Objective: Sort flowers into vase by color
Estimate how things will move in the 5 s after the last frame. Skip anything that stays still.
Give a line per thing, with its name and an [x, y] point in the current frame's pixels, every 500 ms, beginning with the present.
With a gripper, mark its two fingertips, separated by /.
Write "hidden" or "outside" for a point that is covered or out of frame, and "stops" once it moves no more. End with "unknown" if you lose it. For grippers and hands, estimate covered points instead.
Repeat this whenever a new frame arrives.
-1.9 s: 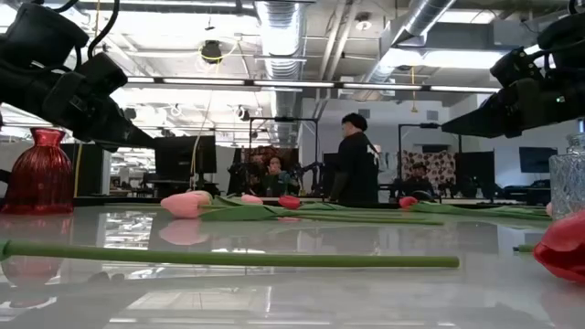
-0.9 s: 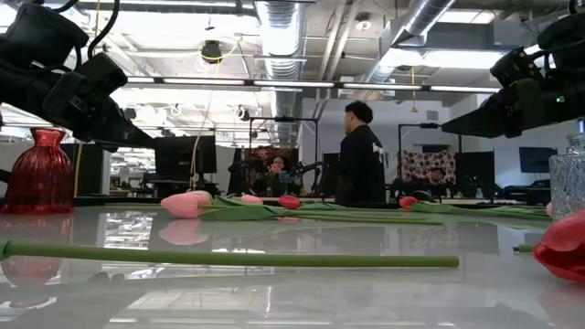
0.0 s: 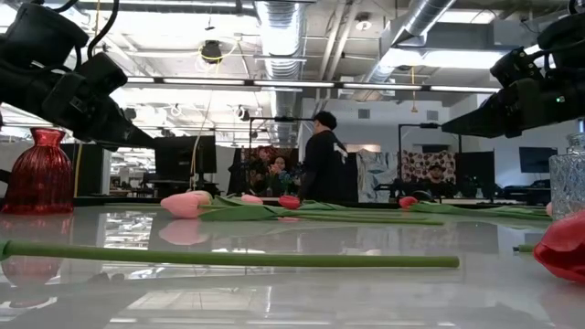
red tulip with green stem: [462, 209] [462, 209] [462, 209] [462, 209] [462, 209] [462, 209] [462, 209] [460, 209] [454, 208] [448, 156] [466, 109]
robot's left gripper: [155, 146]/[155, 146] [156, 145]/[156, 145] [162, 130]/[162, 129] [183, 79]/[185, 71] [222, 93]/[227, 87] [219, 99]/[224, 93] [222, 98]/[227, 91] [221, 99]/[226, 92] [221, 99]/[226, 92] [225, 94]/[229, 85] [225, 94]/[229, 85]
robot's right gripper: [443, 133]/[442, 134] [442, 132]/[442, 133] [440, 115]/[440, 117] [439, 103]/[440, 104] [444, 131]/[454, 135] [435, 180]/[451, 181] [452, 207]/[467, 206] [456, 223]/[472, 222] [463, 214]/[463, 214] [440, 159]/[440, 159] [423, 76]/[424, 77]

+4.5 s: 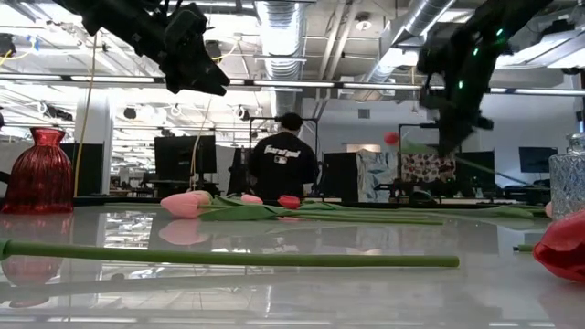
red tulip with green stem: [448, 156] [466, 109] [484, 61] [496, 45] [505, 49] [510, 69] [523, 62] [540, 56] [539, 69] stops
robot's left gripper: [225, 94]/[229, 85] [225, 94]/[229, 85] [226, 93]/[229, 85] [225, 94]/[229, 85] [225, 94]/[229, 86] [225, 94]/[229, 86] [224, 95]/[229, 87] [224, 95]/[229, 87] [225, 94]/[229, 87] [235, 78]/[235, 66] [238, 87]/[232, 74]
robot's right gripper: [440, 159]/[440, 159] [423, 76]/[424, 77] [463, 39]/[464, 40] [486, 34]/[486, 34] [493, 50]/[493, 51] [500, 75]/[500, 76] [517, 72]/[516, 76] [544, 49]/[539, 59] outside outside outside

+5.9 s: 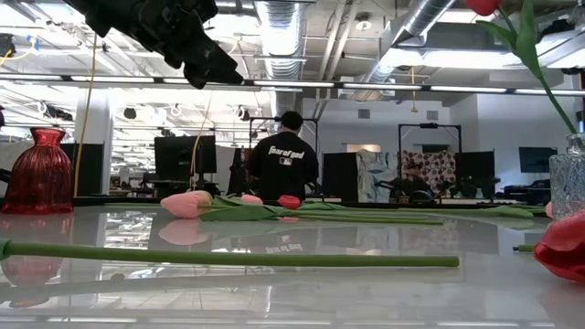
red tulip with green stem: [567, 247] [567, 247] [567, 247] [568, 247] [571, 249] [571, 249] [569, 244] [563, 230] [565, 127] [570, 11] [571, 26]

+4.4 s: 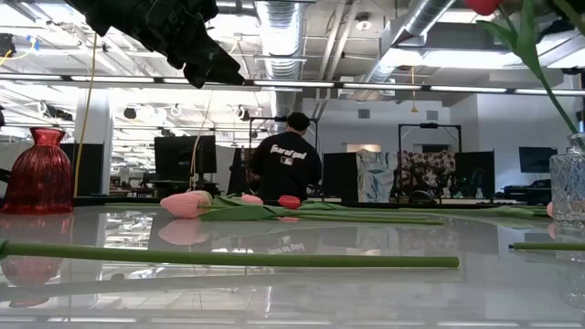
red tulip with green stem: [569, 9] [573, 25] [561, 33] [553, 38] [549, 42] stops
robot's right gripper: outside outside outside [541, 2]/[541, 2] [538, 35]/[538, 35] [554, 53]/[553, 53] [563, 55]/[553, 61] outside outside outside outside

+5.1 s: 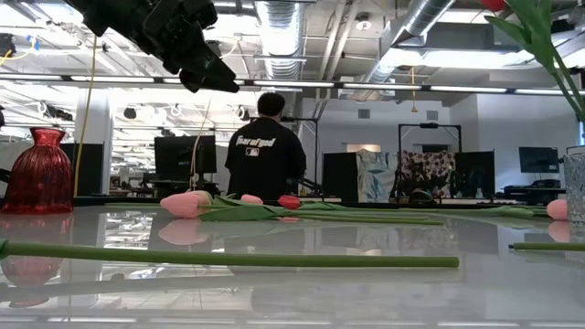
red tulip with green stem: [349, 207] [349, 207] [349, 207] [349, 207] [349, 207] [349, 207] [350, 207] [344, 183] [328, 130] [317, 98] [313, 88]
robot's left gripper: [238, 91]/[234, 80] [237, 94]/[236, 85] [239, 95]/[239, 86] [238, 96]/[238, 88] [239, 96]/[239, 89] [239, 95]/[239, 89] [238, 97]/[238, 91] [237, 97]/[238, 91] [262, 85]/[266, 73] [297, 100]/[306, 88] [317, 100]/[325, 87]
robot's right gripper: outside [439, 44]/[449, 50] [385, 114]/[392, 120] [370, 175]/[373, 178] [380, 205]/[381, 206] [384, 213]/[385, 213] [393, 218]/[393, 218] [380, 190]/[380, 190] [356, 138]/[356, 138] [345, 112]/[345, 113] [337, 100]/[337, 100]

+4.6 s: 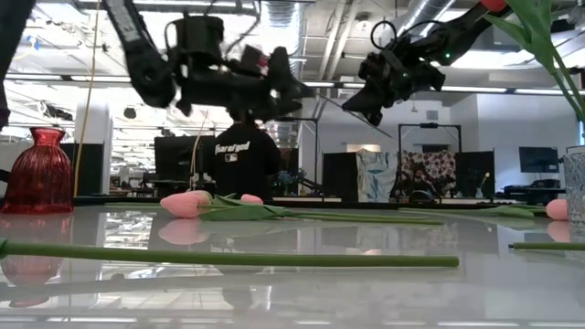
red tulip with green stem: [315, 93] [312, 87] [309, 80] [310, 79] [310, 79] [312, 73] [303, 29] hidden hidden [476, 12] [536, 15]
robot's left gripper: [302, 106]/[312, 94] [315, 96]/[323, 84] [311, 93]/[319, 81] [313, 86]/[318, 78] [316, 80]/[316, 80] [319, 77]/[319, 77] [305, 24]/[305, 24] [342, 6]/[342, 6] outside outside outside
robot's right gripper: [342, 109]/[342, 109] [337, 100]/[337, 100] [337, 99]/[336, 99] [336, 99]/[336, 99] [337, 98]/[336, 100] [337, 85]/[335, 96] [357, 64]/[355, 81] [394, 23]/[393, 38] [416, 18]/[415, 34] [424, 16]/[422, 33] [431, 19]/[429, 35]

